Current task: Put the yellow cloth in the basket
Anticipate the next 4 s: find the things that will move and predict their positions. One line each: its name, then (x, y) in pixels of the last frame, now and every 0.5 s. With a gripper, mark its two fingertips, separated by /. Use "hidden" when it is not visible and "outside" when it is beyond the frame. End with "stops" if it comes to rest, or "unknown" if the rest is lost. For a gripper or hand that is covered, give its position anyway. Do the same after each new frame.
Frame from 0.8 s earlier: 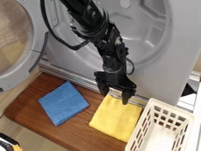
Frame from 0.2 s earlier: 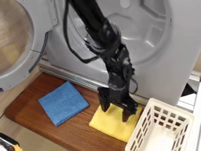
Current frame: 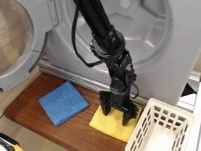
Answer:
yellow cloth: (116, 118) (116, 120) (113, 120) (109, 118) (126, 116) (155, 127) (167, 139) (168, 146) (166, 146)
white plastic basket: (159, 131) (160, 132) (161, 132) (161, 132) (161, 132) (161, 132) (164, 134) (165, 134) (165, 135)
black robot gripper: (106, 115)/(124, 125) (110, 119)/(121, 125) (109, 119)/(115, 123) (104, 116)/(111, 119) (121, 114)/(128, 118) (149, 122)/(158, 127) (163, 134)/(172, 139) (164, 144)/(173, 148) (154, 143)/(171, 150)

